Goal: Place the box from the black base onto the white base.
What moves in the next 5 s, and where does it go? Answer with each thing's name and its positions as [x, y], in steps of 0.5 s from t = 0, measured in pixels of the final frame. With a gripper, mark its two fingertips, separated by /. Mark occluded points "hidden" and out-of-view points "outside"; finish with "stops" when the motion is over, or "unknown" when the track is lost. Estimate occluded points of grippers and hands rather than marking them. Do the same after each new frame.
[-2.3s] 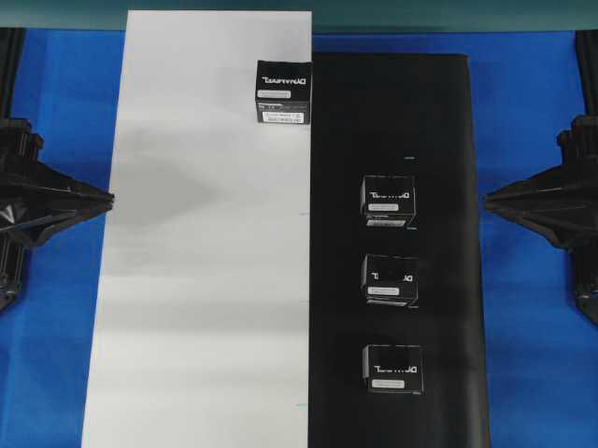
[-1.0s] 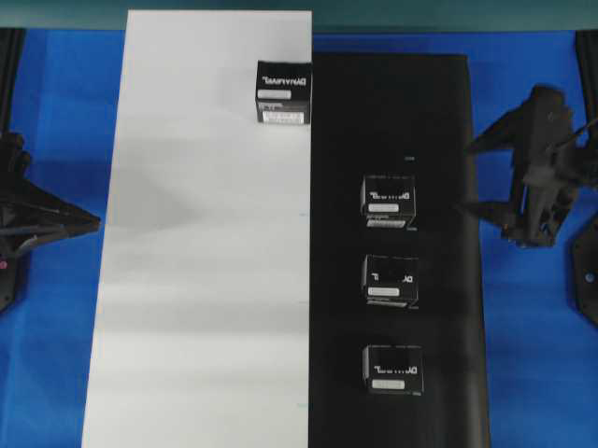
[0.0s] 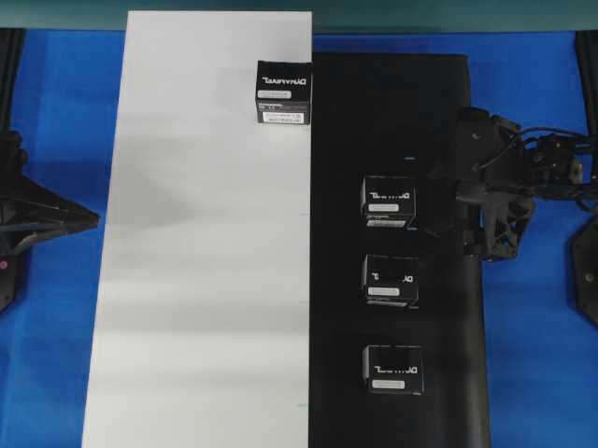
black Dynamixel box: [388, 201] [388, 201] [386, 200] [383, 198] [382, 197] [382, 196] [387, 199] [389, 189] [361, 190] [330, 195] [320, 199]
robot's right gripper: [426, 235]/[429, 172] [418, 233]/[420, 171] [405, 230]/[407, 169] [382, 227]/[386, 165] [377, 226]/[384, 165] [378, 225]/[382, 177] [383, 222]/[385, 190] [389, 213]/[392, 178] [361, 219]/[363, 180] [330, 224]/[330, 185] [319, 227]/[317, 186]

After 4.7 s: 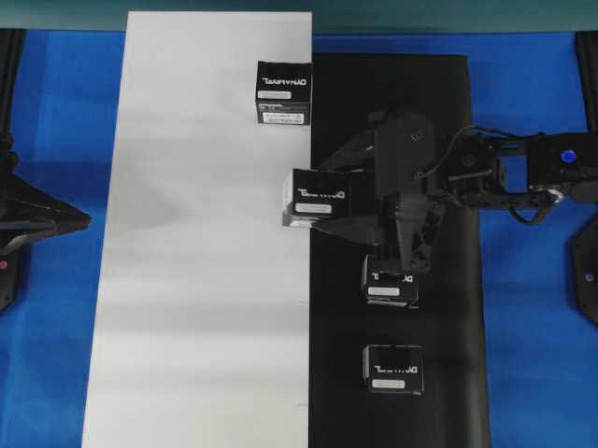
black Dynamixel box: [317, 199] [322, 199] [301, 189] [289, 187] [278, 185] stops
robot's right gripper: [318, 225]/[316, 185] [325, 226]/[321, 185] [301, 215]/[298, 174] [286, 211]/[284, 172] [279, 210]/[277, 172] [274, 227]/[273, 152] [336, 217]/[338, 136] [431, 243]/[429, 162] [495, 257]/[490, 178] [514, 267]/[507, 192] [514, 268]/[507, 194]

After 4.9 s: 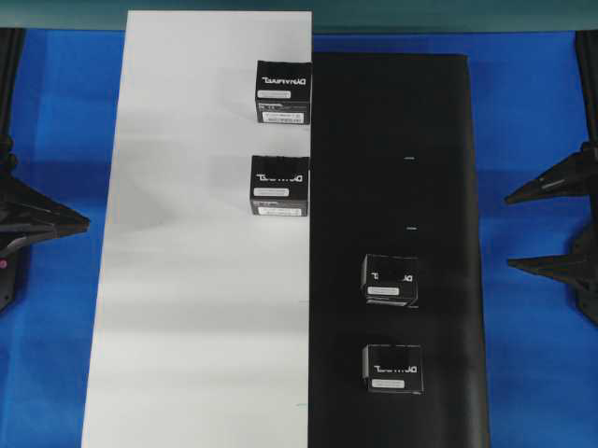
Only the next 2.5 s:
robot's right gripper: [514, 268]/[507, 194] [515, 268]/[508, 194] [534, 274]/[525, 200] [541, 271]/[532, 195] [542, 265]/[533, 188] [555, 261]/[546, 182]

